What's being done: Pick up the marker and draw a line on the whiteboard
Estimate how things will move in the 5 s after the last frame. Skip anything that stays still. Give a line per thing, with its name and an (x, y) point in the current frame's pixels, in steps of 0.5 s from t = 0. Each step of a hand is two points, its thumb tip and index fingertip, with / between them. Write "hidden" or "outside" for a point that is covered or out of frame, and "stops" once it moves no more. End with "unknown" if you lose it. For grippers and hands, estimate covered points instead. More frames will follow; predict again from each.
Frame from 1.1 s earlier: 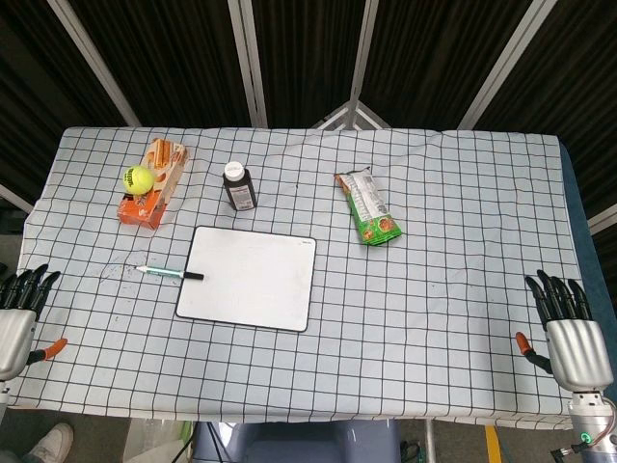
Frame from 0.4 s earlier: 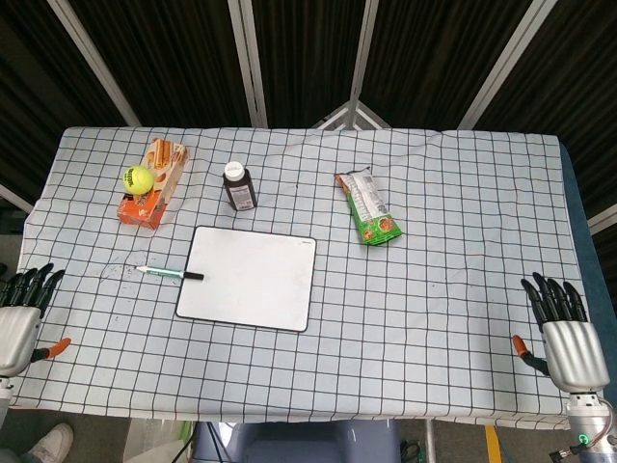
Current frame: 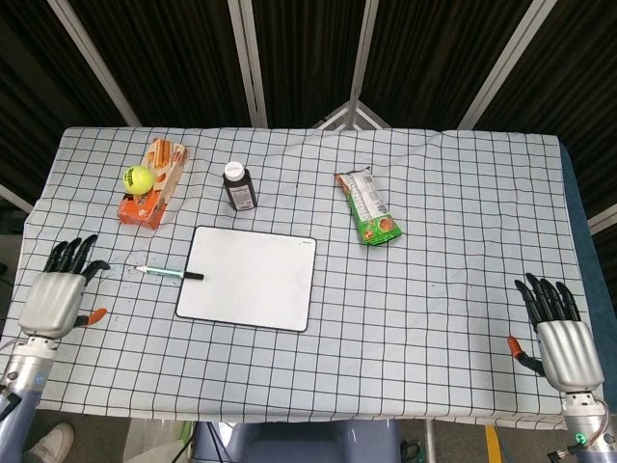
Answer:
green and white marker with black cap: (170, 273) (170, 273) (170, 273) (170, 273) (172, 274) (190, 272) (227, 265) (254, 260) (262, 266) (265, 272) (267, 286)
left robot hand: (105, 311)/(109, 267) (151, 285)/(156, 258) (169, 280)/(174, 258) (175, 281)/(179, 263) (182, 280)/(184, 269) (201, 279)/(201, 270) (243, 273)/(242, 264) (270, 264)/(267, 255) (279, 270)/(276, 261) (282, 275)/(279, 267) (282, 290)/(280, 282)

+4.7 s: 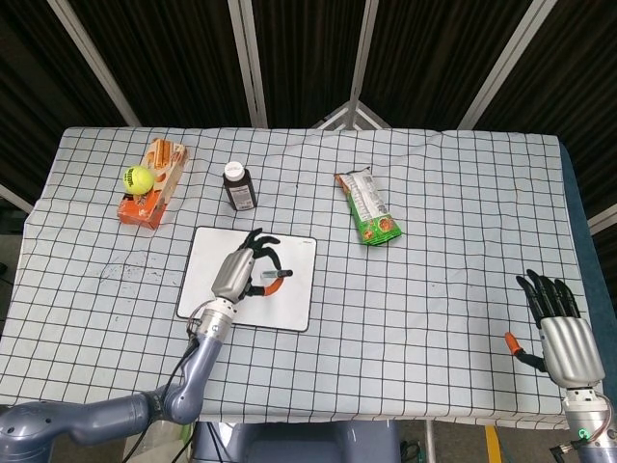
green and white marker with black cap: (266, 275) (268, 293) (267, 297) (267, 277) (269, 277) (271, 278) (262, 274) (236, 252) (205, 243) (175, 252) (153, 265)
left robot hand: (282, 278)/(280, 270) (282, 298)/(280, 289) (278, 303)/(275, 294) (281, 284)/(279, 275) (284, 284)/(282, 275) (286, 285)/(284, 276) (276, 280)/(274, 271) (252, 259)/(250, 250) (218, 252)/(217, 242) (183, 261)/(184, 250) (160, 272)/(163, 262)

